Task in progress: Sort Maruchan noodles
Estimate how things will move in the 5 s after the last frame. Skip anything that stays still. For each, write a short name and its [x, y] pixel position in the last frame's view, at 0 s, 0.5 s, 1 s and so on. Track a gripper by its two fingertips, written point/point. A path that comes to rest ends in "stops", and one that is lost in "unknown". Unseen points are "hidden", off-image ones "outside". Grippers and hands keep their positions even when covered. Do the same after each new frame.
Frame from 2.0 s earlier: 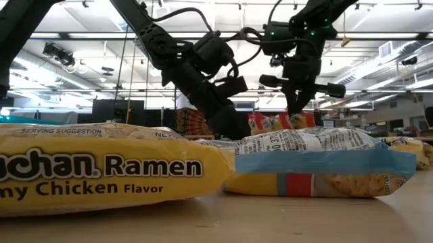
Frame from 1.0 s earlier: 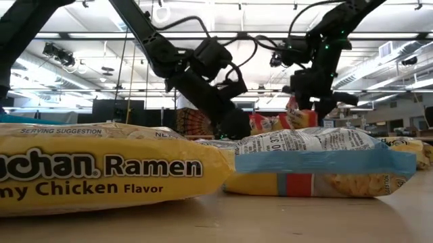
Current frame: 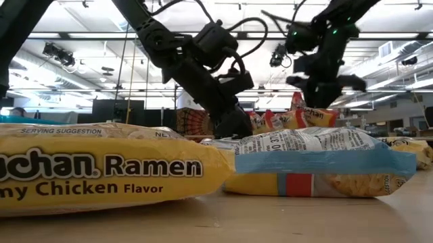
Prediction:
red and yellow ramen packet: [316, 119] [316, 119] [317, 118] [320, 114] [309, 117] [303, 120] [304, 124] [305, 124] [306, 126] [317, 126] [322, 125]
robot's left gripper: [250, 133]/[251, 135] [246, 136]/[248, 137] [248, 137]/[250, 138] [247, 137]/[248, 138] [250, 134]/[251, 136] [256, 140]/[258, 142] stops
robot's right gripper: [315, 118]/[307, 117] [309, 90]/[313, 94] [308, 122]/[314, 123] [312, 102]/[312, 102] [312, 110]/[312, 110] [304, 114]/[304, 114] [300, 118]/[303, 120] [278, 101]/[284, 104] [287, 138]/[289, 139] [310, 132]/[312, 132] [295, 115]/[297, 116]

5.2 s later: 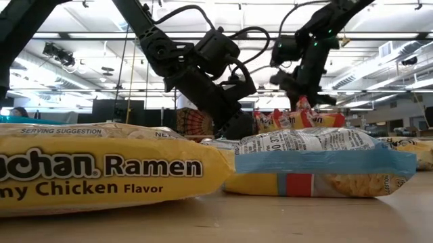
red and yellow ramen packet: [322, 125] [342, 124] [346, 124] [352, 127] [352, 128] [344, 127] [334, 127] stops
red and yellow ramen packet: [298, 127] [310, 125] [311, 125] stops
red and yellow ramen packet: [281, 126] [291, 125] [292, 125] [295, 125] stops
red and yellow ramen packet: [265, 128] [273, 126] [274, 126] [278, 126] [279, 126] [280, 126] [283, 127] [281, 127] [278, 127] stops
yellow ramen packet: [401, 153] [409, 155] [410, 155] stops
robot's left gripper: [253, 139]/[255, 141] [252, 142]/[253, 143] [258, 139]/[260, 141] [260, 127]/[262, 129] [259, 128]/[261, 129] [274, 138]/[276, 140] [280, 141]/[281, 143] [279, 139]/[281, 141] [274, 132]/[276, 134] [218, 95]/[218, 95] outside
robot's right gripper: [293, 124]/[294, 125] [304, 128]/[304, 128] [309, 121]/[309, 121] [312, 138]/[313, 138] [346, 105]/[346, 106] [363, 137]/[363, 137] [339, 120]/[338, 120] [350, 145]/[350, 145] [342, 146]/[342, 146] [351, 115]/[350, 115] [307, 46]/[307, 47]

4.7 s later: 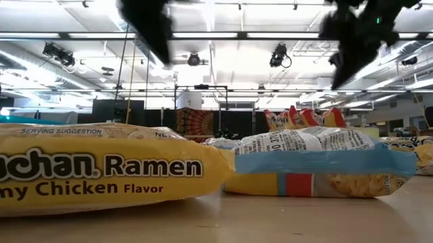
yellow creamy chicken ramen packet: [95, 169] [95, 169] [95, 169] [95, 169] [95, 169] [105, 165] [164, 159] stops
blue-edged less-sodium ramen packet: [318, 163] [318, 163] [318, 163] [318, 163] [318, 163] [318, 163] [350, 162] stops
red and yellow ramen packet: hidden hidden hidden hidden hidden [10, 57] [203, 71] [238, 83] [258, 78] [257, 72] [256, 62]
robot's left gripper: [169, 64]/[168, 60] outside outside outside outside outside [221, 33]/[221, 33] [252, 57]/[252, 57] [250, 54]/[251, 54] [252, 48]/[252, 47] [254, 44]/[254, 44]
robot's right gripper: [332, 89]/[332, 89] [299, 33]/[298, 33] [297, 51]/[297, 51] [297, 48]/[297, 49] [304, 45]/[303, 45] [322, 18]/[322, 18] outside [342, 19]/[327, 31] [284, 51]/[287, 76] [265, 49]/[271, 75] [258, 52]/[260, 62]

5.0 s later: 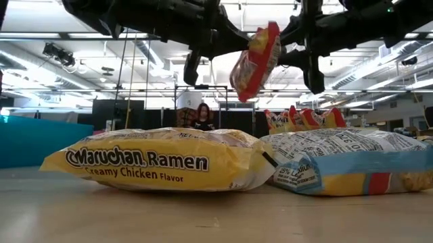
red and yellow ramen packet: [256, 62] [292, 70] [327, 77] [349, 88] [351, 104] [353, 120] stops
yellow ramen packet: [413, 156] [413, 156] [413, 156] [413, 156] [413, 156] [413, 156] [413, 156] [413, 156] [413, 156] [414, 154] [360, 78]
robot's left gripper: [254, 44]/[254, 44] [241, 11]/outside [218, 47]/[226, 35] [234, 103]/[244, 98] [234, 120]/[245, 116] [239, 110]/[249, 106] [221, 68]/[227, 62] [219, 11]/outside [218, 9]/outside [216, 17]/[215, 3] [207, 10]/outside
robot's right gripper: [258, 52]/[260, 62] [261, 40]/[262, 41] [339, 61]/[340, 62] [336, 85]/[338, 85] [345, 115]/[346, 116] [343, 131]/[347, 132] [337, 88]/[344, 91] [348, 47]/[345, 60] outside/[422, 118] outside/[423, 152] [396, 71]/[395, 71]

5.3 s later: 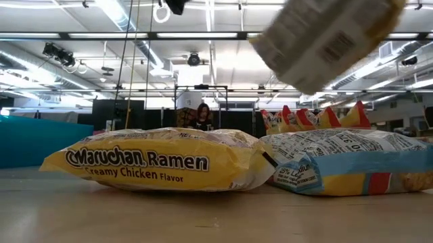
yellow ramen packet: [328, 32] [298, 31] [268, 31] [251, 33] [140, 29] [61, 54] [46, 77] [42, 98] [39, 119] [18, 108] [18, 106]
teal plastic bin: [17, 140] [17, 140] [17, 140] [17, 140] [17, 140] [17, 140] [23, 140] [31, 141] [39, 141] [42, 140] [49, 140]
robot's left gripper: outside [264, 5]/outside [269, 31]/[269, 21] [262, 44]/[264, 45] [163, 46]/[155, 45] [57, 71]/[47, 71] [49, 118]/[39, 119] [55, 140]/[49, 139] [34, 140]/[25, 136] [23, 132]/outside [19, 150]/outside
robot's right gripper: outside [285, 9]/[284, 10] [268, 5]/[268, 5] outside outside outside outside outside outside/[289, 3] outside/[285, 9] [190, 45]/[190, 54]

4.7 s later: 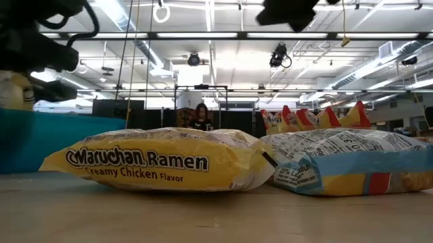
yellow creamy chicken ramen packet: [162, 159] [162, 159] [162, 159] [162, 159] [162, 159] [162, 159] [162, 159] [184, 158] [205, 157] [205, 158] [222, 156]
yellow ramen packet: [3, 107] [27, 105] [30, 102] [14, 105] [3, 109] stops
teal plastic bin: [42, 140] [54, 140] [51, 140] stops
robot's left gripper: [4, 139]/outside [41, 144]/[8, 142] [42, 139]/[9, 137] [35, 132]/outside [25, 71]/outside [156, 33]/[140, 4] [198, 121]/[190, 124] [164, 164]/[141, 167] [140, 116]/[94, 121] [188, 126]/[150, 151] [201, 134]/[157, 163]
robot's right gripper: [266, 10]/[259, 23] [154, 89]/[157, 94] [135, 140]/[141, 140] [138, 139]/[145, 139] [147, 132]/[151, 131] [250, 43]/[242, 48] outside [255, 146]/[247, 147] [262, 129]/[260, 125] [305, 78]/[298, 78] [318, 85]/[311, 85]

